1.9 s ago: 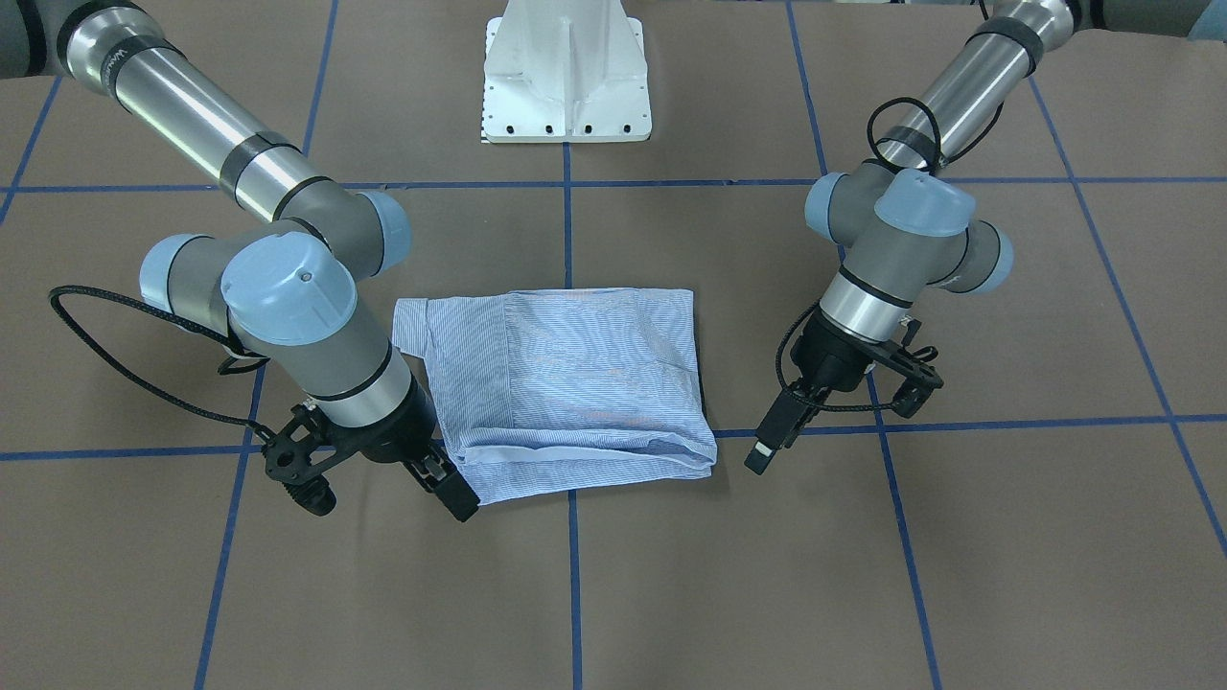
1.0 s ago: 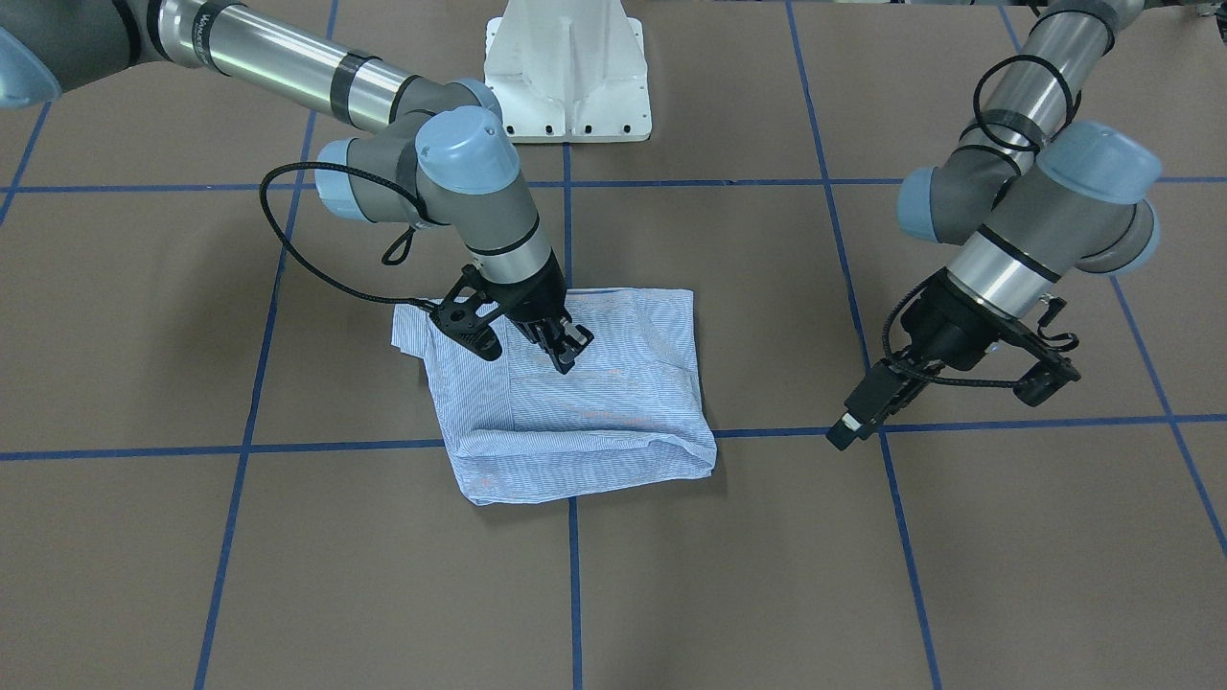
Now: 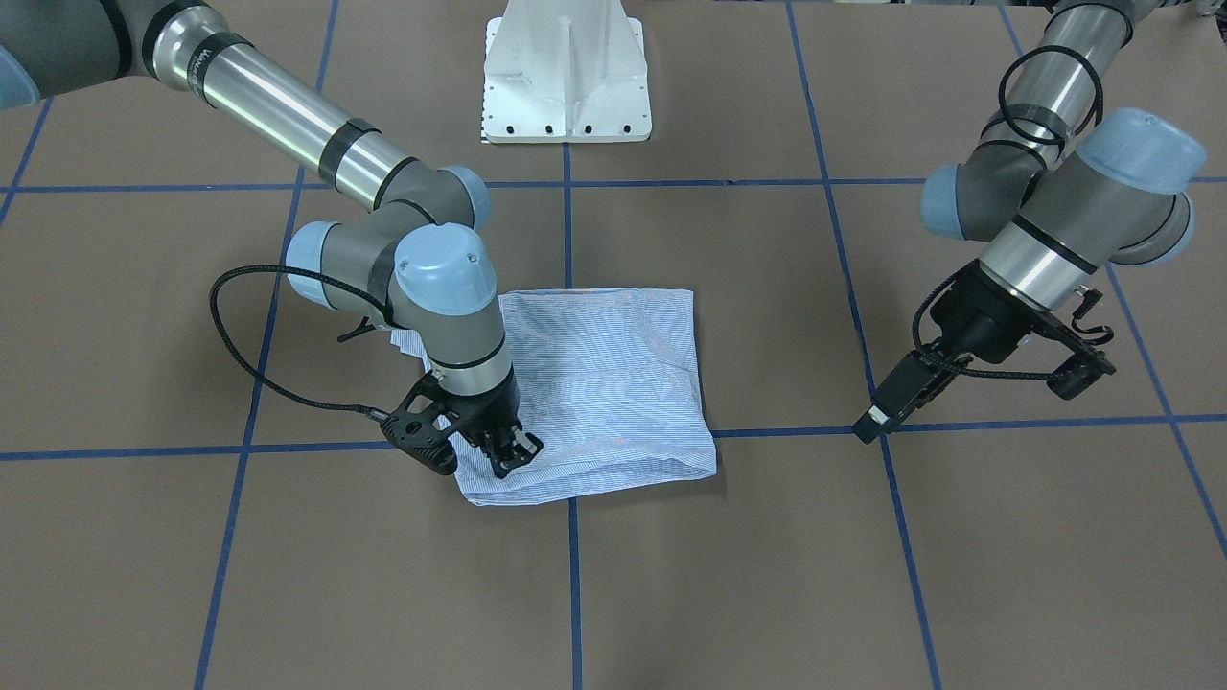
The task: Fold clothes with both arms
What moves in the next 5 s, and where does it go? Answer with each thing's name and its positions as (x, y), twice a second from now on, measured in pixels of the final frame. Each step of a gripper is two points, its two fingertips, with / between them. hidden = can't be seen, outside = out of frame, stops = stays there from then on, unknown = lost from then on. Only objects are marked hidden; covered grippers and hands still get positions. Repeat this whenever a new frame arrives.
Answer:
robot's left gripper: (880, 430)/(860, 438) (887, 423)/(867, 431) (918, 403)/(895, 405) (926, 394)/(902, 394) (930, 390)/(906, 390) (934, 388)/(911, 388) (936, 386)/(912, 386) (937, 386)/(914, 386) (938, 385)/(914, 386) (964, 384)/(937, 381) (1048, 370)/(1008, 358)
robot's right gripper: (507, 469)/(507, 469) (562, 482)/(562, 482) (621, 425)/(621, 425) (619, 436)/(619, 436) (608, 486)/(608, 486) (631, 511)/(631, 511) (649, 492)/(649, 492) (646, 499)/(646, 499) (633, 525)/(633, 525) (562, 559)/(562, 559) (368, 517)/(368, 517)

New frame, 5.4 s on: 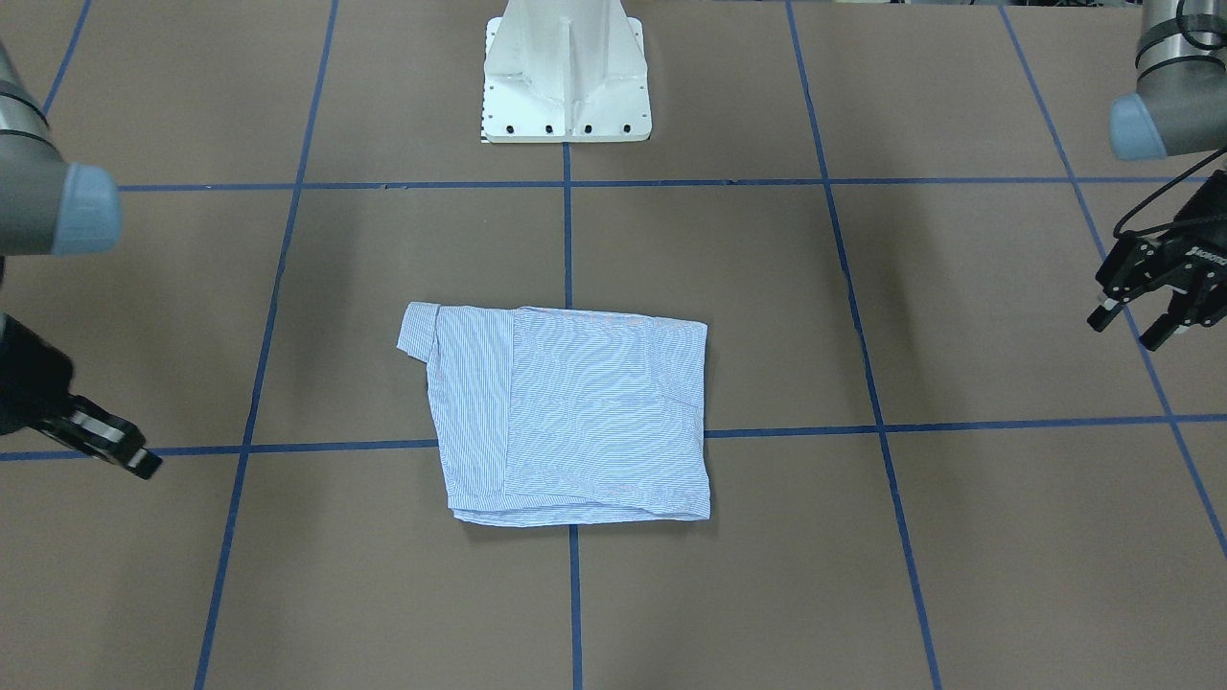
robot's left gripper: (1140, 348)/(1091, 330) outside/(1197, 305) outside outside outside outside outside outside outside outside outside
robot's right gripper: (160, 470)/(160, 470) outside outside outside outside outside outside outside stops

